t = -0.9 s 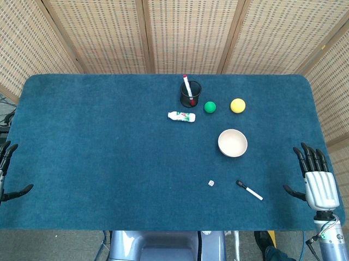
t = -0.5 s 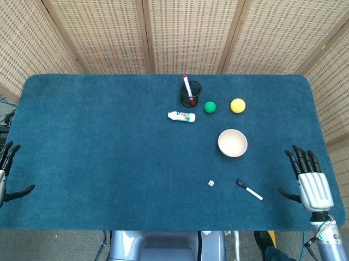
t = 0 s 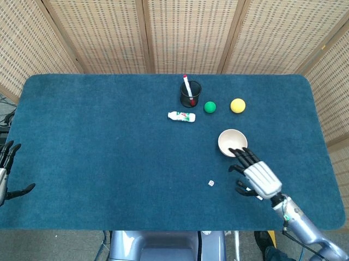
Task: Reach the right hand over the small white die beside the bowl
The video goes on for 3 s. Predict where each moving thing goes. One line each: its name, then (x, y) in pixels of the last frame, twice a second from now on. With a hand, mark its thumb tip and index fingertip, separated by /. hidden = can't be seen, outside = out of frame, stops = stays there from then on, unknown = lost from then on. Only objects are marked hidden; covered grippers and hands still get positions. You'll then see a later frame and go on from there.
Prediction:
small white die: (211, 183) (211, 183) hidden (211, 183) (209, 183) (201, 162) (198, 153)
right robot hand: (236, 189)/(229, 170) (216, 188)/(207, 174) (211, 185)/(204, 177) (211, 185)/(206, 179) (210, 185)/(205, 178) (202, 164)/(197, 157) (205, 149)/(200, 138)

